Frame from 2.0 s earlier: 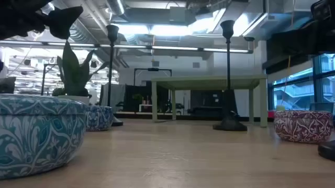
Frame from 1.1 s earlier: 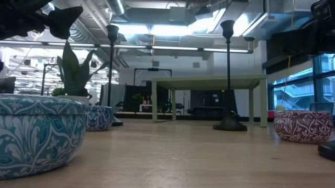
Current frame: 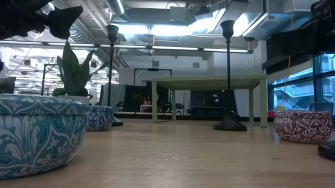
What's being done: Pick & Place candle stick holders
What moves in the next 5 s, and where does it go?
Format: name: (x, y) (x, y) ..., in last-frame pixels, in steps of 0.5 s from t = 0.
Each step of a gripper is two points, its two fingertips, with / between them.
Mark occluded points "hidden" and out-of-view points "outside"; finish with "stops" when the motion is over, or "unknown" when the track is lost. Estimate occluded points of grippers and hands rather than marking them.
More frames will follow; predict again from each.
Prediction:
robot's left gripper: (81, 9)/outside (81, 9)/outside (81, 9)/outside (81, 9)/outside (81, 9)/outside (81, 9)/outside (81, 9)/outside (81, 9)/outside (79, 4)/outside outside (86, 6)/outside
robot's right gripper: (271, 37)/(271, 37) (271, 37)/(271, 37) (271, 37)/(271, 37) (271, 37)/(271, 37) (271, 37)/(271, 37) (271, 37)/(271, 37) (271, 37)/(271, 37) (277, 27)/(276, 28) outside outside outside

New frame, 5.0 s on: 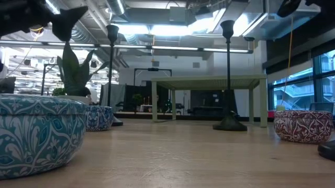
black candlestick holder: (111, 76) (111, 76) (111, 76) (111, 76) (111, 76) (111, 76) (127, 51) (142, 27) (158, 21) (171, 40) (175, 54)
robot's left gripper: (86, 6)/outside (88, 11)/outside (96, 7)/outside (106, 16)/(102, 6) (110, 43)/(111, 36) (117, 41)/(119, 33) (119, 33)/(121, 28) outside outside (171, 11)/(175, 8) (172, 29)/(175, 26)

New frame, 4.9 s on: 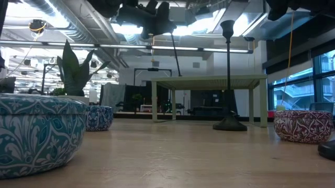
robot's left gripper: (172, 29)/(175, 26) (171, 30)/(174, 27) (170, 31)/(174, 27) (170, 31)/(175, 27) (174, 28)/(179, 23) (159, 4)/outside outside outside outside outside outside

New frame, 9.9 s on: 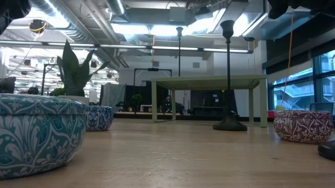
black candlestick holder: hidden hidden hidden hidden (22, 23) (133, 8) (159, 29) (161, 44) (162, 43) (164, 42) (166, 42)
robot's left gripper: outside outside outside outside outside outside (160, 14)/(161, 14) (162, 31)/(162, 30) (162, 30)/(162, 30) stops

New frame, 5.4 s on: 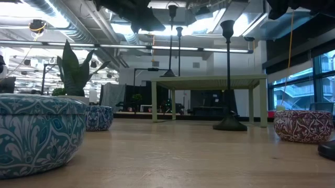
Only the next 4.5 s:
robot's left gripper: (163, 29)/(164, 28) (158, 38)/(158, 37) (161, 61)/(161, 61) (163, 69)/(163, 69) (162, 65)/(163, 65) (147, 11)/(147, 11) outside outside (118, 9)/(117, 6) (119, 15)/(118, 12)
robot's right gripper: outside outside outside outside outside outside/(245, 10) (239, 26)/(236, 36) (226, 29)/(223, 39) (220, 31)/(216, 40) (218, 36)/(216, 40)

